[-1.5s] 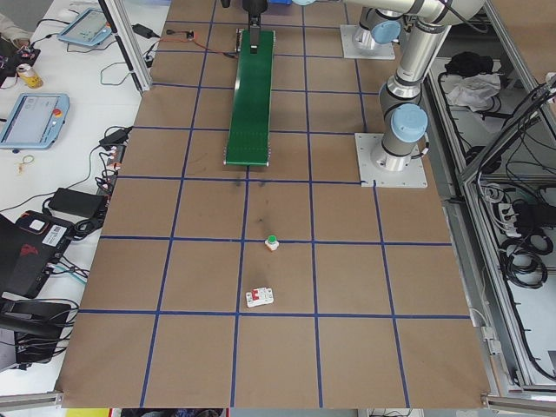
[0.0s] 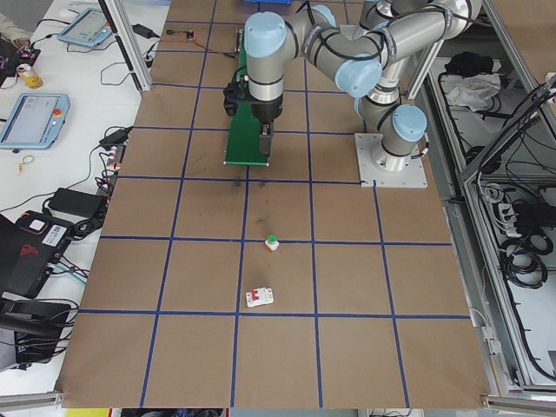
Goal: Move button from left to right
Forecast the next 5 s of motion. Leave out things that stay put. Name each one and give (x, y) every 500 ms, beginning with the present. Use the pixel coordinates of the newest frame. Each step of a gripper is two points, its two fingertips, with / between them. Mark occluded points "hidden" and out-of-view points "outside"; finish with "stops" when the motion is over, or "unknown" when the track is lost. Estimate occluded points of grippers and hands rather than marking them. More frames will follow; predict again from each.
robot's left gripper: (268, 158)/(270, 134) (271, 215)/(288, 191) (256, 247)/(276, 226) (257, 250)/(278, 230) (264, 244)/(285, 227) (260, 248)/(282, 232) (259, 245)/(280, 230) (259, 246)/(280, 232) (260, 246)/(279, 233) (265, 248)/(278, 238) (270, 245)/(273, 244)

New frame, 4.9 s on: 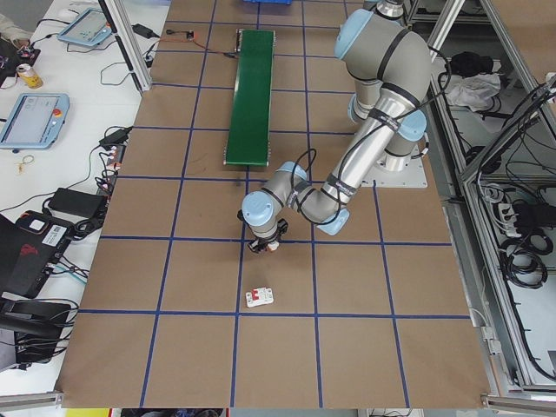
white push button with green cap: (272, 243) (258, 218) (244, 192) (231, 167) (236, 154) (242, 140) (245, 132) (247, 134) (249, 135) (250, 136) hidden
robot's left gripper: (270, 246)/(274, 243) (269, 243)/(269, 243) (254, 221)/(254, 221) (231, 165)/(231, 165) (231, 135)/(231, 135) (244, 133)/(244, 133) (246, 134)/(246, 134) (246, 136)/(249, 136) (249, 137)/(252, 138) (243, 136)/(260, 137) (240, 136)/(263, 137)

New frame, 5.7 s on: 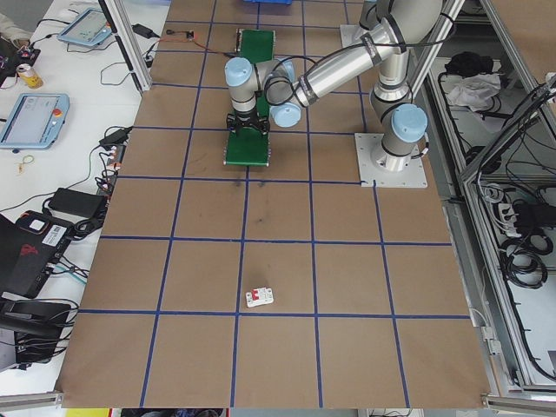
white push button with green cap: hidden hidden hidden hidden hidden (258, 68) (258, 63) (258, 56) (259, 49) (260, 41) (261, 37)
robot's left gripper: (239, 136)/(261, 137) (226, 127)/(250, 131) (223, 122)/(247, 120) (224, 109)/(241, 97) (233, 82)/(242, 64) (254, 55)/(256, 36) (262, 39)/(264, 20) stops
robot's right gripper: outside outside (257, 17)/(255, 6) (257, 20)/(256, 12) (256, 26)/(256, 19) (256, 27)/(255, 22) (256, 27)/(255, 22) (255, 27)/(256, 22) (255, 31)/(257, 26) (255, 38)/(256, 33) (257, 41)/(258, 36)

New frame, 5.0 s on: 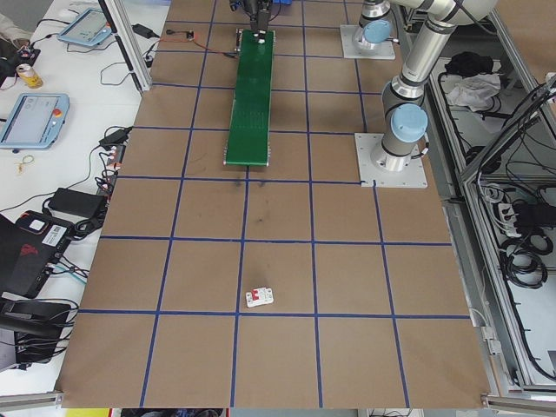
robot's right gripper: (257, 41)/(258, 36) (262, 39)/(262, 35) (261, 32)/(260, 29) (252, 11)/(250, 7) outside outside outside outside outside outside outside

